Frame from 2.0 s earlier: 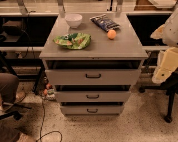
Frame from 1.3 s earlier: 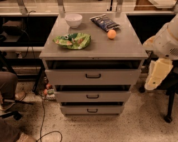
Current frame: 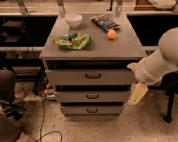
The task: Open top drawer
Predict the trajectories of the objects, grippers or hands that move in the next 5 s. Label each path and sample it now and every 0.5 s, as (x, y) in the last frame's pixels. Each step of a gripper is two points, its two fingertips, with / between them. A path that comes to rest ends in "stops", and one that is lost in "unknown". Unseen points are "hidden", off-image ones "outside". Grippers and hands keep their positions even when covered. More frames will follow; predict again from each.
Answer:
grey top drawer: (93, 73) (93, 73) (93, 73) (93, 73) (93, 73) (93, 74) (93, 75) (93, 80) (93, 81) (93, 79) (93, 78)
robot gripper: (128, 66)/(130, 104) (125, 66)/(127, 101) (124, 65)/(125, 98) (123, 65)/(123, 95) (123, 65)/(122, 93) (122, 66)/(120, 91) (122, 69)/(119, 85) (126, 79)/(125, 88) (128, 83)/(128, 87) (128, 82)/(128, 85) (127, 82)/(127, 85)

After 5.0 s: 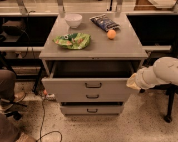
grey top drawer: (93, 78) (93, 78) (93, 78) (93, 78) (93, 78) (93, 78) (93, 80) (94, 82) (94, 85) (94, 86) (94, 88)
robot gripper: (127, 82)/(127, 85) (128, 74)/(126, 91) (130, 64)/(127, 97) (124, 68)/(124, 99) (121, 72)/(121, 98) (119, 76)/(119, 94) (120, 80)/(120, 89) (123, 85)/(123, 94) (126, 91)/(125, 99) (127, 93)/(126, 100) (128, 97)/(127, 105)

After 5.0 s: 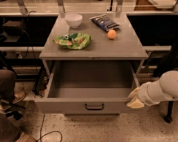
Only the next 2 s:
robot gripper: (128, 97)/(127, 105) (130, 99)/(128, 107) (130, 100)/(128, 108) (132, 96)/(129, 109) (137, 87)/(130, 115)

